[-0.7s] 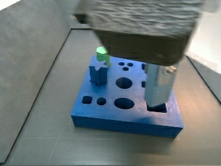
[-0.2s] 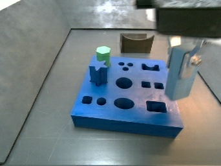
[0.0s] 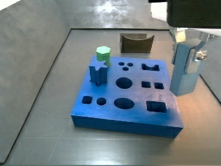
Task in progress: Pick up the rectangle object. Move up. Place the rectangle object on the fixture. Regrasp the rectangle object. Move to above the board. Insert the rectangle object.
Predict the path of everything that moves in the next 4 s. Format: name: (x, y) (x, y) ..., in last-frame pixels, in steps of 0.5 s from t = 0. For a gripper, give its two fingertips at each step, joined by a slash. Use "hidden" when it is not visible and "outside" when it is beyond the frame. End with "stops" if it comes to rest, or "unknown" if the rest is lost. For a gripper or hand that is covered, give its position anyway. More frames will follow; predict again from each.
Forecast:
light blue rectangular block: (188, 68) (187, 72) (187, 75) (183, 76) (175, 83) (168, 90) (159, 88) (159, 90) (159, 98)
gripper: (192, 72)/(177, 63) (186, 78)/(176, 68) (187, 82)/(177, 70) (184, 82)/(176, 69) (174, 86)/(168, 74) (170, 95)/(164, 82) (155, 95)/(152, 82) (157, 101)/(154, 88) (157, 108)/(154, 96)

